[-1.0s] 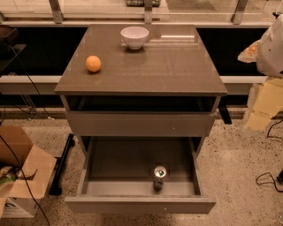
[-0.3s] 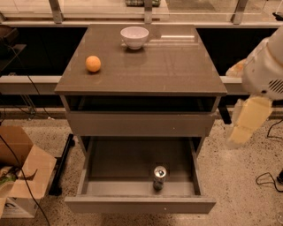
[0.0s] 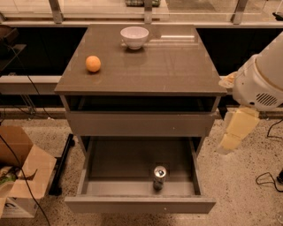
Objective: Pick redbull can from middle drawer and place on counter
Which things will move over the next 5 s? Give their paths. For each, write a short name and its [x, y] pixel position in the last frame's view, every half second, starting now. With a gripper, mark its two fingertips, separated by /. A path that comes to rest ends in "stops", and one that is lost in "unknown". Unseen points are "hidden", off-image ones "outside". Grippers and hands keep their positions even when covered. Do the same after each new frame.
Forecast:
robot gripper with yellow fingers: [222, 151]/[220, 83] [213, 159]/[216, 102] [210, 162]/[214, 108] [194, 167]/[203, 117] [181, 175]/[192, 130] [169, 183]/[183, 144] [157, 191]/[173, 158] [154, 190]/[171, 162] [152, 188]/[168, 163] [151, 182]/[161, 166] [152, 175]/[158, 166]

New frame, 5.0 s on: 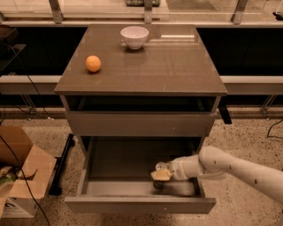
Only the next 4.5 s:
Red Bull can: [160, 174] [174, 149] [187, 125] [205, 97] [209, 69] [203, 52] [190, 54] [181, 57] [177, 58] [172, 66]
robot gripper with yellow fingers: [152, 175]/[158, 166] [167, 150]/[172, 140] [181, 124]/[187, 115] [199, 96]/[204, 84] [202, 70]/[207, 56] [195, 53]/[200, 40] [183, 54]/[188, 42] [175, 59]/[181, 46] [172, 64]/[179, 49] [169, 75]/[180, 51]

